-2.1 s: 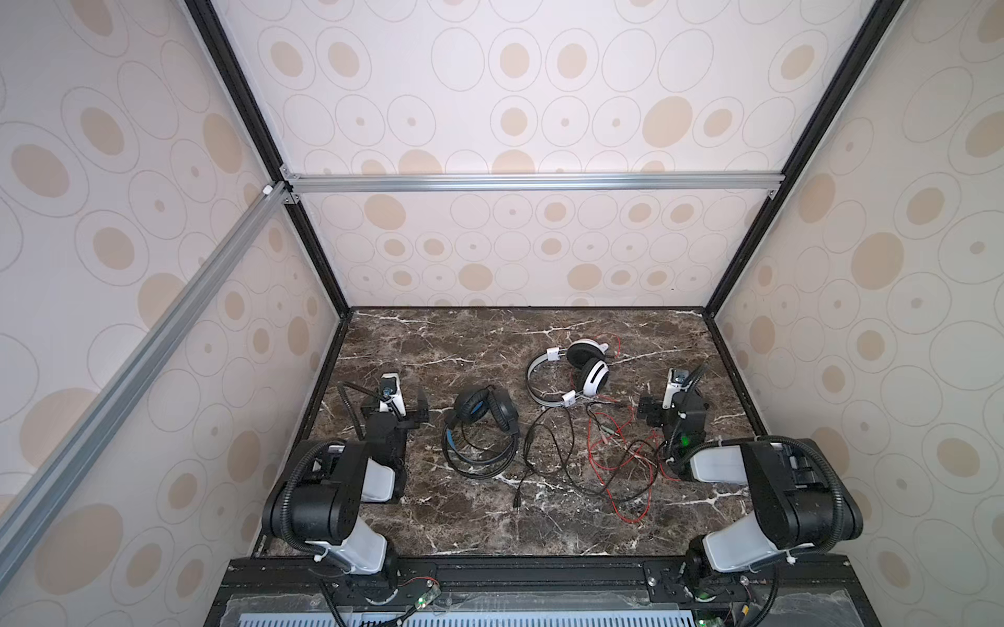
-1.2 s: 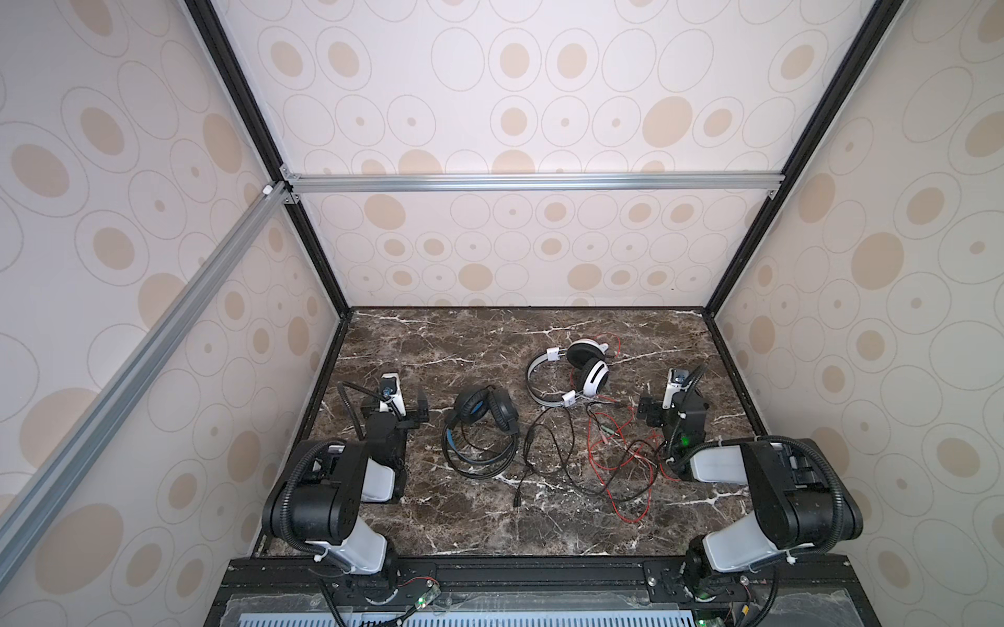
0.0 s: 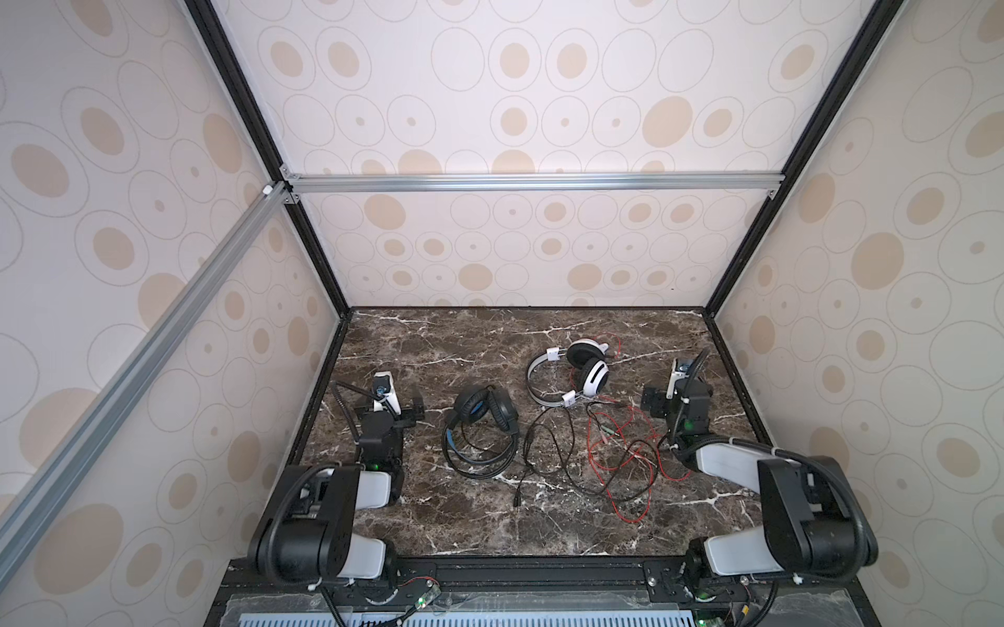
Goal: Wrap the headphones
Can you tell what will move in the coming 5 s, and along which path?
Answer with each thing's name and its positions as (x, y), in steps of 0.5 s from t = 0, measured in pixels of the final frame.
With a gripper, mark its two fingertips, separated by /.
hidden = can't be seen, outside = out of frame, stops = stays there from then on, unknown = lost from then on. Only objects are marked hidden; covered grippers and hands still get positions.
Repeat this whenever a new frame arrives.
black and blue headphones: (482, 429) (482, 429) (482, 429) (482, 429) (487, 427) (504, 426) (500, 422) stops
left gripper: (361, 400)/(419, 398) (413, 358)/(427, 379) (449, 397)/(460, 418) (467, 437)/(478, 454) (466, 452)/(484, 460) (469, 439)/(482, 448) (464, 421)/(472, 429) (466, 414)/(474, 424) (479, 412)/(482, 438) (492, 426)/(492, 453) (510, 428)/(505, 454)
right gripper: (646, 387)/(703, 392) (651, 363)/(648, 386) (630, 370)/(628, 396) (613, 369)/(613, 398) (608, 366)/(608, 396) (612, 356)/(612, 387) (617, 352)/(617, 384) (616, 343)/(616, 374) (609, 347)/(609, 378) (604, 360)/(603, 389) (601, 372)/(600, 399)

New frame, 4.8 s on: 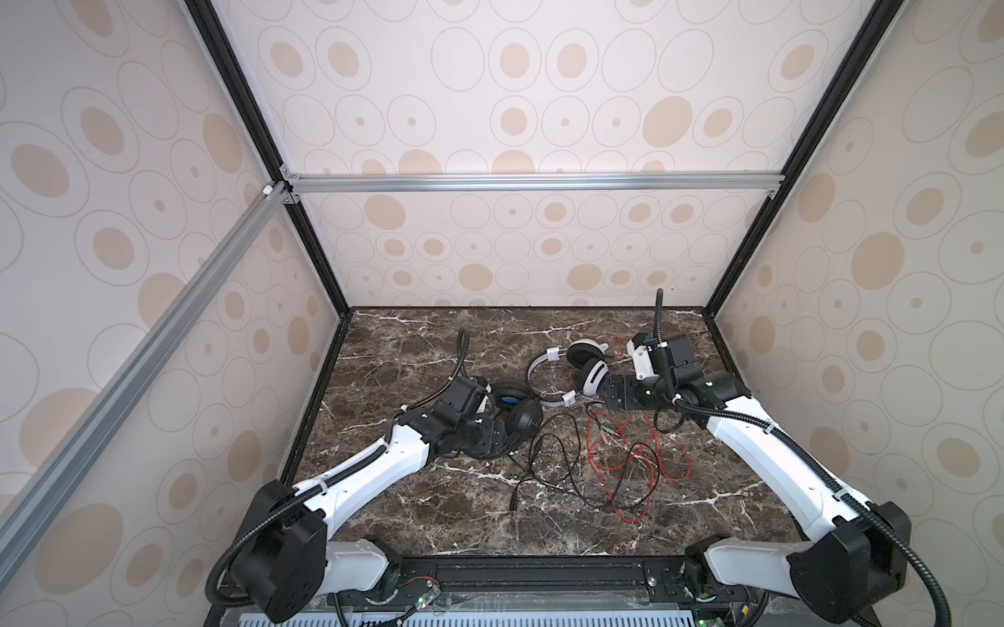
black and blue headphones: (499, 419) (500, 419) (499, 419) (507, 383) (526, 336) (539, 329) (548, 333) (553, 338) (571, 358) (550, 377) (534, 407)
left gripper: (502, 426)/(500, 453) (521, 431)/(511, 455) (520, 425)/(512, 444) (527, 383)/(520, 398) (536, 327)/(533, 340) (546, 317)/(542, 329) (553, 319)/(549, 332) (543, 316)/(544, 333) (492, 303)/(512, 318) (453, 380)/(465, 399) (449, 427)/(456, 449)
right gripper: (601, 378)/(599, 404) (602, 364)/(601, 392) (603, 355)/(603, 384) (614, 349)/(612, 377) (590, 356)/(593, 385) (553, 365)/(563, 388) (538, 363)/(549, 385) (538, 359)/(547, 373) (546, 362)/(551, 373) (521, 361)/(527, 372) (489, 386)/(498, 395)

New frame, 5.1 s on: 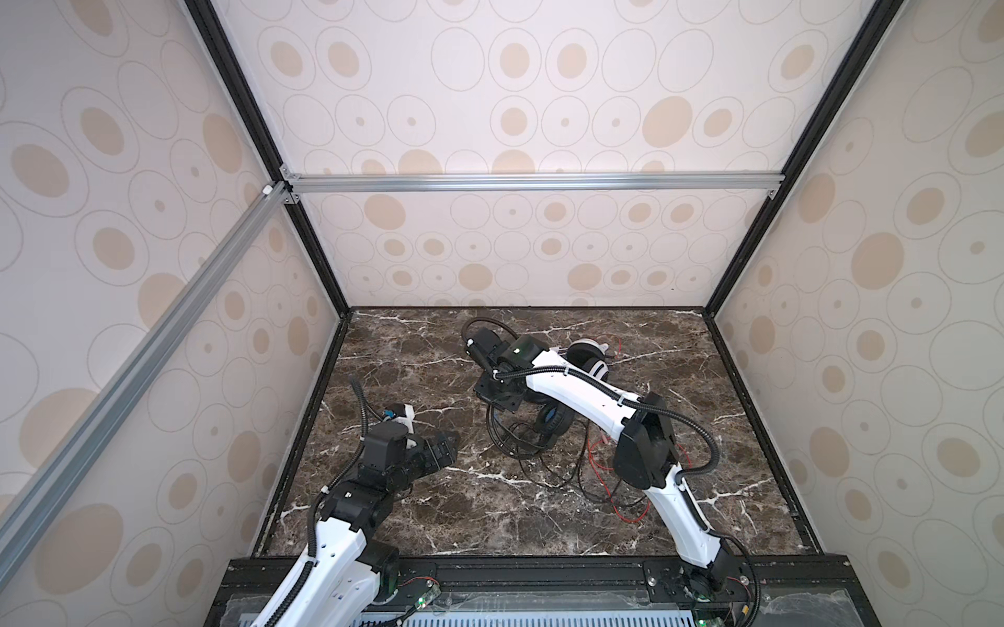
black and blue headphones: (532, 414) (522, 417) (522, 417) (522, 417) (522, 417) (524, 416) (527, 413) (528, 371) (512, 341) (506, 305) (508, 292)
black headphone cable: (582, 462) (582, 462) (582, 462) (582, 462) (582, 462) (582, 462) (582, 462) (579, 457) (580, 451) (582, 442) (582, 437)
left gripper: (450, 434)/(457, 456) (447, 437)/(455, 460) (456, 434)/(464, 457) (479, 423)/(486, 446) (497, 419)/(498, 439) (500, 424)/(495, 440) (499, 425)/(496, 435) (493, 371)/(489, 381) (473, 325)/(470, 336) (457, 294)/(455, 305) (450, 287)/(450, 298)
right gripper: (483, 392)/(493, 401) (478, 388)/(494, 404) (484, 346)/(497, 368) (526, 323)/(524, 347) (561, 342)/(560, 366) (573, 337)/(573, 364) (581, 337)/(582, 365) (588, 355)/(590, 384) (579, 371)/(586, 398) (561, 372)/(571, 398) (537, 384)/(547, 404)

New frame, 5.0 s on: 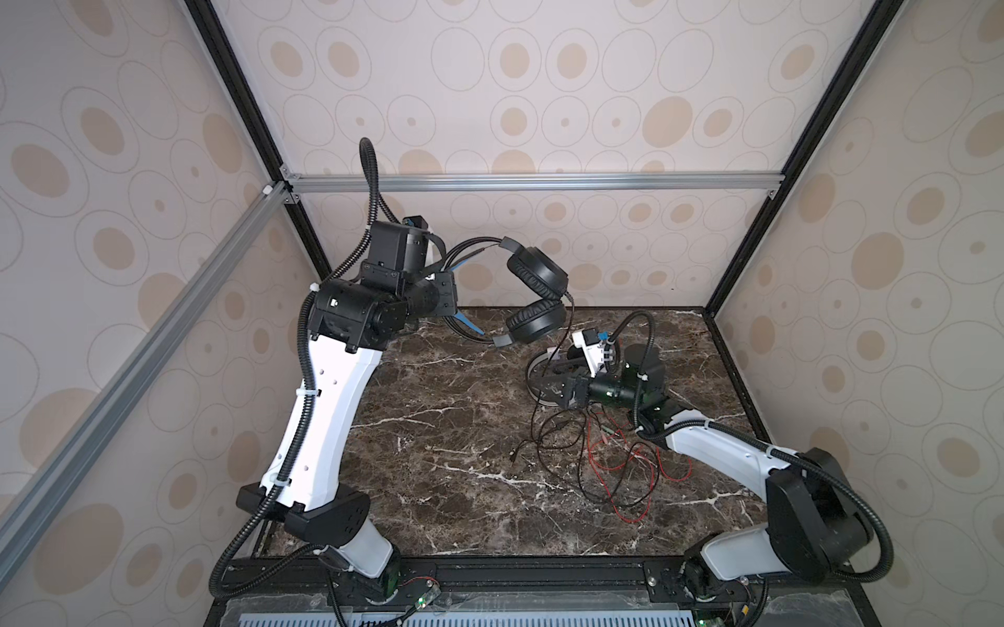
black and blue headphones: (508, 292) (505, 279) (496, 268) (489, 271) (472, 278) (465, 313) (467, 345) (477, 362) (463, 372) (450, 377) (453, 374)
left gripper: (450, 287)/(450, 298) (447, 279)/(447, 290) (439, 274)/(441, 285) (433, 278)/(435, 289) (419, 288)/(422, 299) (412, 313)/(414, 324) (419, 342)/(419, 353) (430, 355)/(430, 366) (419, 365)/(419, 376) stops
right gripper: (537, 384)/(547, 404) (525, 390)/(537, 409) (525, 397)/(533, 412) (521, 388)/(524, 394) (538, 369)/(541, 375) (564, 368)/(568, 374) (557, 363)/(563, 368) (542, 364)/(548, 369) (536, 379)/(542, 383) (553, 391)/(560, 394) (563, 391)/(570, 394)

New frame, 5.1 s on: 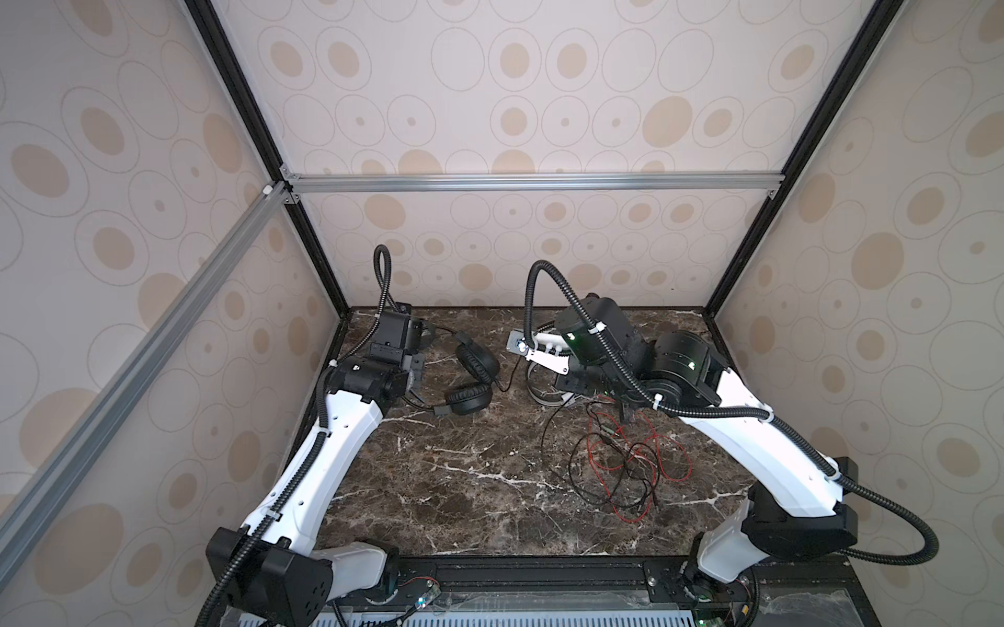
black and blue headphones: (455, 373) (482, 386) (515, 411) (533, 421) (543, 407) (550, 376) (555, 334) (550, 306) (541, 283) (509, 259) (485, 262)
black headphone cable: (591, 451) (591, 452) (593, 449) (592, 446) (589, 445) (587, 440) (585, 432) (584, 425) (583, 422) (580, 420) (566, 424)
left gripper: (414, 367)/(414, 378) (438, 372)/(437, 383) (465, 381)/(463, 394) (480, 384)/(475, 396) (488, 365)/(484, 377) (491, 336)/(487, 348) (487, 304)/(484, 317) (481, 286)/(480, 299) (473, 277)/(473, 290) (444, 272)/(447, 284) (431, 280)/(435, 291)
right gripper: (565, 390)/(571, 393) (536, 383)/(542, 386) (530, 360)/(536, 365) (537, 332)/(543, 338) (548, 337)/(553, 343) (553, 347)/(557, 353) (549, 361)/(552, 368) (529, 372)/(532, 378) (515, 382)/(518, 388) (523, 401)/(526, 407) (520, 437)/(524, 442)

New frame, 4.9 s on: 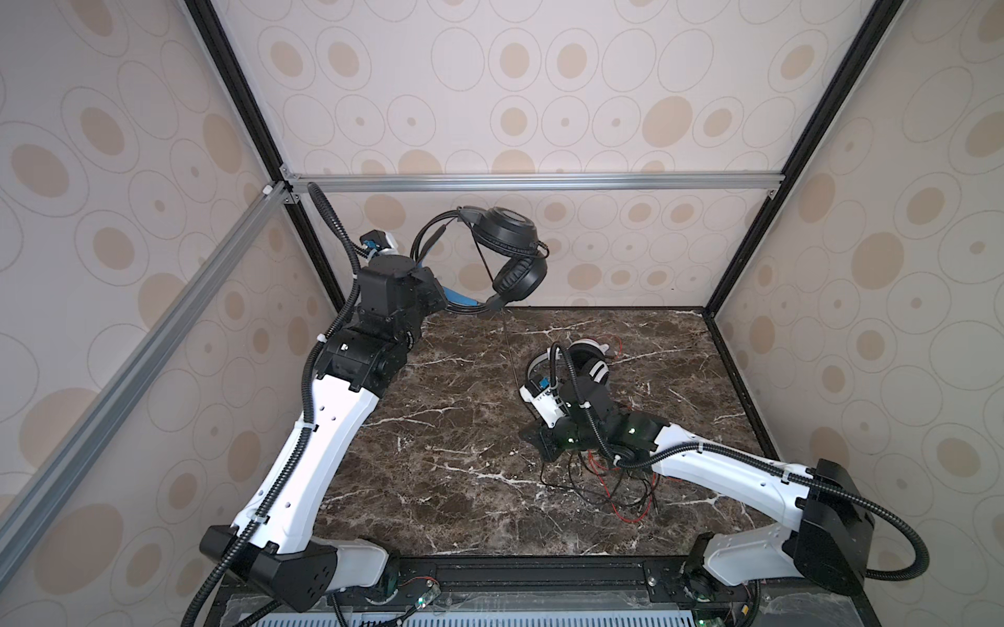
black and blue headphones: (485, 259) (486, 270) (474, 317) (489, 365) (504, 395) (518, 401) (535, 381) (548, 345) (554, 306) (545, 272) (533, 248)
black headphone cable: (571, 423) (554, 426) (560, 434) (573, 426) (582, 421) (587, 419) (586, 416) (577, 409) (566, 394) (558, 383) (552, 378)
left gripper: (430, 277)/(435, 288) (435, 287)/(438, 298) (431, 328)/(433, 339) (450, 353)/(449, 364) (463, 369)/(460, 381) (469, 372)/(466, 384) (478, 347)/(475, 360) (484, 310)/(481, 323) (486, 277)/(483, 291) (477, 261)/(477, 274) (466, 252)/(469, 265)
right gripper: (524, 434)/(529, 439) (508, 445)/(513, 450) (516, 429)/(522, 434) (513, 381)/(519, 386) (518, 350)/(524, 355) (539, 340)/(544, 346) (549, 346)/(553, 352) (541, 364)/(544, 371) (526, 370)/(529, 376) (519, 376)/(522, 382) (513, 387)/(516, 393)

